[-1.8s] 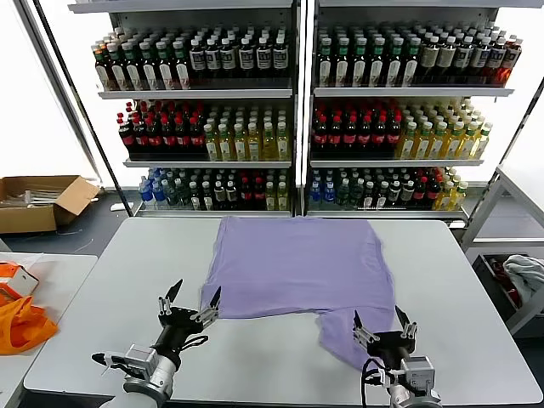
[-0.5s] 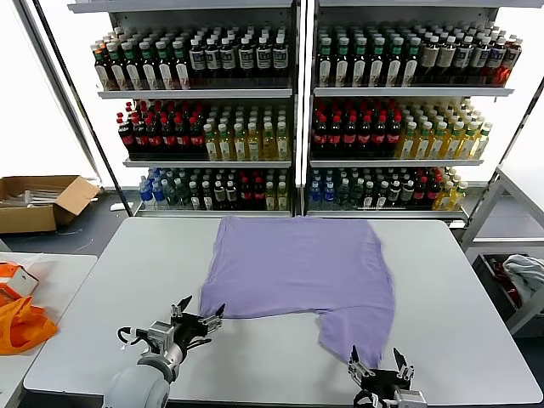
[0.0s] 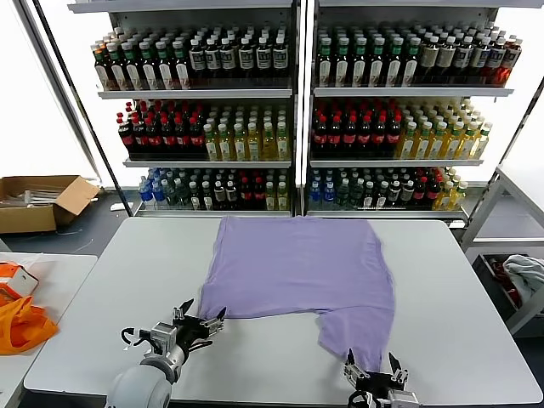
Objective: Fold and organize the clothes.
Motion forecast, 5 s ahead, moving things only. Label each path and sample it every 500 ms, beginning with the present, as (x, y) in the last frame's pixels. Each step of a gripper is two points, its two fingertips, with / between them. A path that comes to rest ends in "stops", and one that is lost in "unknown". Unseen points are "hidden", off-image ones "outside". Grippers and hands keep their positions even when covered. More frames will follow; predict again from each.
purple T-shirt: (304, 275) (304, 275) (304, 274) (302, 273) (299, 264) (295, 254) stops
robot's left gripper: (194, 302)/(224, 309) (196, 309)/(225, 316) (208, 314)/(219, 317) (213, 315)/(215, 315) (214, 284)/(215, 285) (218, 259)/(219, 259) (225, 252)/(227, 252) (224, 252)/(226, 252) (213, 254)/(228, 254) (203, 259)/(232, 260) (199, 263)/(227, 264)
robot's right gripper: (387, 357)/(349, 353) (384, 361)/(352, 357) (373, 357)/(364, 355) (372, 337)/(369, 336) (382, 289)/(380, 288) (371, 252)/(369, 252) (363, 242)/(360, 242) (357, 242)/(352, 242) (379, 246)/(356, 242) (402, 267)/(370, 260) (404, 277)/(372, 270)

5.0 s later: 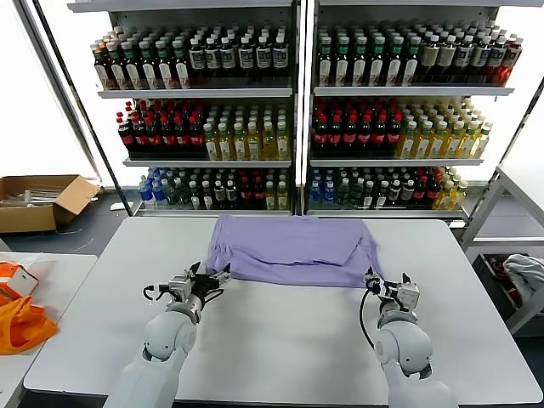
purple T-shirt: (293, 251) (294, 253) (295, 254) (295, 258) (299, 271) (304, 296) (305, 319) stops
robot's left gripper: (199, 263)/(227, 264) (196, 269)/(223, 270) (208, 274)/(219, 275) (207, 276)/(209, 276) (204, 287)/(206, 288) (203, 331)/(205, 331) (205, 360)/(214, 362) (178, 324)/(210, 329) (165, 257)/(201, 268) (190, 247)/(218, 258) (191, 254)/(217, 261)
robot's right gripper: (404, 277)/(372, 270) (393, 285)/(373, 281) (385, 288)/(382, 287) (387, 290)/(384, 289) (402, 308)/(400, 308) (413, 348)/(410, 348) (425, 359)/(407, 356) (479, 294)/(434, 283) (436, 224)/(398, 223) (376, 219)/(347, 225) (361, 228)/(335, 233)

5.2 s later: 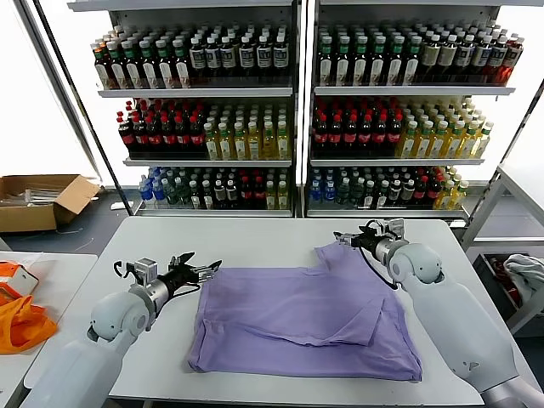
purple T-shirt: (306, 320) (306, 320) (306, 320) (306, 320) (306, 320) (305, 320) (304, 320) (302, 320) (299, 323) (296, 332) (296, 335)
robot's left gripper: (194, 254)/(220, 262) (198, 259)/(223, 267) (200, 265)/(225, 273) (210, 272)/(224, 277) (220, 275)/(222, 275) (219, 264)/(220, 265) (212, 264)/(214, 264) (210, 268)/(212, 268) (207, 277)/(209, 278) (202, 296)/(204, 296) (204, 310)/(206, 310)
robot's right gripper: (361, 230)/(336, 233) (361, 234)/(336, 236) (362, 241)/(337, 242) (359, 248)/(339, 249) (352, 252)/(346, 252) (352, 245)/(350, 245) (355, 233)/(353, 233) (370, 248)/(368, 248) (381, 276)/(379, 276) (381, 305)/(379, 305) (382, 322)/(380, 321)

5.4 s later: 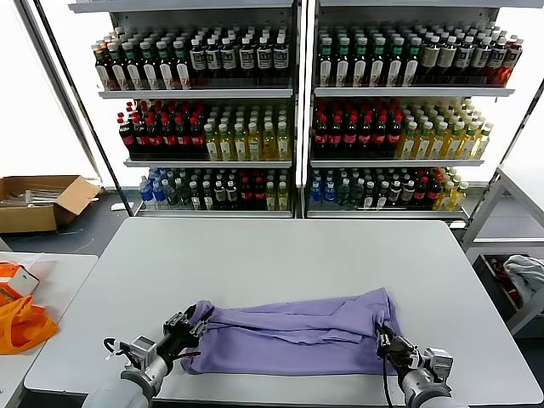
purple T-shirt: (296, 337) (302, 336) (302, 336) (302, 336) (303, 336) (304, 336) (254, 328) (163, 309) (177, 312) (194, 314) (200, 314)
robot's left gripper: (198, 304)/(211, 308) (175, 297)/(206, 306) (181, 303)/(214, 307) (189, 316)/(221, 317) (199, 322)/(221, 323) (208, 322)/(211, 323) (176, 299)/(178, 299) (76, 262)/(79, 262) (116, 272)/(118, 273) (189, 288)/(191, 289) (220, 289)/(222, 289)
robot's right gripper: (387, 326)/(376, 325) (408, 309)/(376, 305) (411, 291)/(375, 287) (408, 289)/(372, 286) (409, 286)/(373, 283) (409, 284)/(373, 281) (409, 282)/(374, 278) (406, 279)/(371, 275) (402, 279)/(366, 277) (402, 285)/(366, 283) (402, 293)/(365, 290)

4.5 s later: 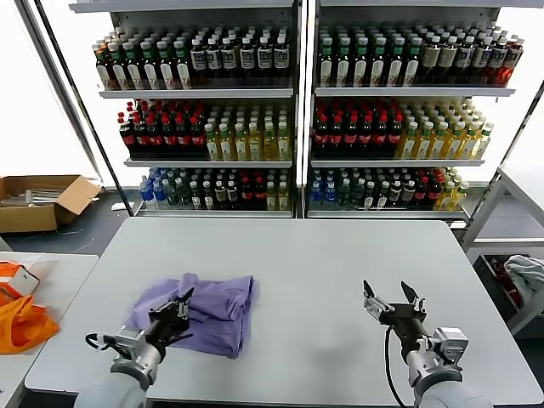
robot's left gripper: (189, 288)/(191, 289) (220, 289)/(222, 289) (235, 295)/(242, 297) (248, 296)/(272, 295) (171, 270)/(203, 267) (144, 283)/(176, 281) (146, 298)/(176, 294) (146, 304)/(176, 299) (153, 309)/(178, 305) (164, 308)/(172, 307) (161, 306)/(163, 306)
robot's right gripper: (402, 285)/(366, 283) (402, 293)/(365, 290) (400, 296)/(363, 293) (394, 294)/(358, 292) (388, 290)/(353, 289) stops

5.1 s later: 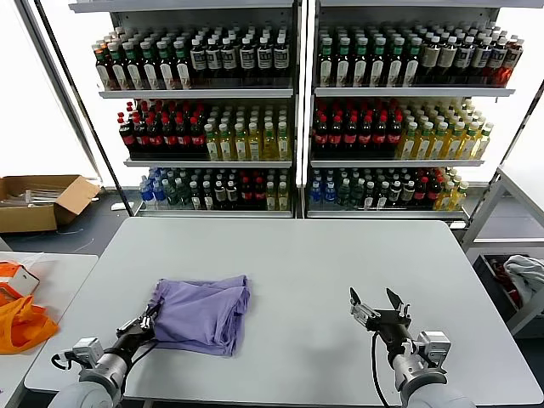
purple T-shirt: (197, 314) (145, 305) (79, 292) (112, 296) (168, 304) (210, 313) (221, 320) stops
robot's left gripper: (155, 305)/(158, 305) (101, 291)/(103, 291) (31, 254)/(34, 254) (177, 291)/(180, 291) (223, 290)/(226, 290) (231, 277)/(248, 279) (193, 277)/(225, 275) (159, 279)/(194, 275) (151, 284)/(186, 281) (152, 289)/(186, 285) (153, 288)/(188, 285)
robot's right gripper: (387, 291)/(352, 289) (386, 288)/(351, 287) (384, 290)/(349, 289) (387, 296)/(352, 294) (383, 301)/(348, 299) (378, 301)/(343, 299) (349, 299)/(317, 295) (306, 309)/(275, 305) (285, 319)/(257, 318) (271, 322)/(260, 323) (290, 314)/(288, 314)

